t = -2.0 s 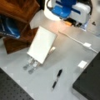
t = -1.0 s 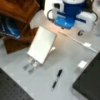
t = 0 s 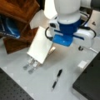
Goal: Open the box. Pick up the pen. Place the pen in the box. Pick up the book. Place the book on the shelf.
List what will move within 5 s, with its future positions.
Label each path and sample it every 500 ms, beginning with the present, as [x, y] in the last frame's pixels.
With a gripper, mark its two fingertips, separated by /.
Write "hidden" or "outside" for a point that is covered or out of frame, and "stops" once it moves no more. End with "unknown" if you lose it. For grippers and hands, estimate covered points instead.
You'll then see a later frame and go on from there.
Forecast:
gripper: [65, 44]/[79, 49] [68, 51]/[83, 55] [70, 61]/[83, 62] [71, 65]/[82, 64] [76, 65]/[86, 64] [78, 65]/[87, 63] [80, 66]/[89, 64] [80, 67]/[89, 65] [82, 67]/[88, 65] [85, 66]/[85, 66] [85, 66]/[86, 66]

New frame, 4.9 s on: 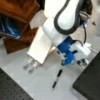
black box lid with white tab: [91, 80] [91, 79] [93, 79] [95, 80] hidden hidden hidden hidden hidden hidden hidden
gripper: [85, 66]/[86, 66] [86, 64]/[87, 64] [90, 62]/[91, 61] [98, 60]/[98, 60] outside outside outside outside outside outside outside

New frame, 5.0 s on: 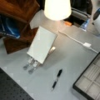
gripper: outside outside outside outside [98, 61]/outside [87, 57]/outside [78, 55]/[96, 60] [68, 55]/[85, 58] [58, 61]/[74, 61] [55, 67]/[70, 65] [52, 71]/[66, 68]

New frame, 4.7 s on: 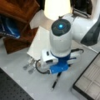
black and silver pen: [57, 80] [57, 80] [57, 80] [57, 80] [57, 80] [57, 80] [58, 79] [59, 75] [61, 69] [66, 66] [77, 67]
gripper: [54, 69]/[68, 66] [52, 73]/[65, 69] [52, 77]/[65, 74] [51, 80]/[65, 77] [52, 80]/[63, 77] [56, 79]/[60, 78] [57, 79]/[58, 78] [58, 73]/[60, 73] [60, 67]/[62, 66] [65, 64]/[67, 65] [76, 67]/[78, 68]

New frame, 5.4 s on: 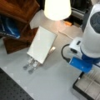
black and silver pen: [87, 67] [96, 70] [98, 76] [98, 79] [98, 81] [98, 82] stops
gripper: [85, 67]/[87, 68] [96, 69]/[98, 70] [98, 73]/outside outside outside [97, 75]/outside [94, 72]/outside [92, 67]/outside [85, 62]/outside [76, 55]/[91, 64] [69, 50]/[83, 58]

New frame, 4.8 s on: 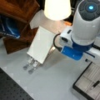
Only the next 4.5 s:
gripper: [71, 52]/[86, 60] [65, 46]/[80, 53] [59, 42]/[73, 49] [52, 39]/[65, 46] [49, 38]/[61, 44] [50, 37]/[60, 44] [49, 35]/[58, 42] [48, 34]/[57, 40] [48, 34]/[56, 40] [49, 35]/[56, 41]

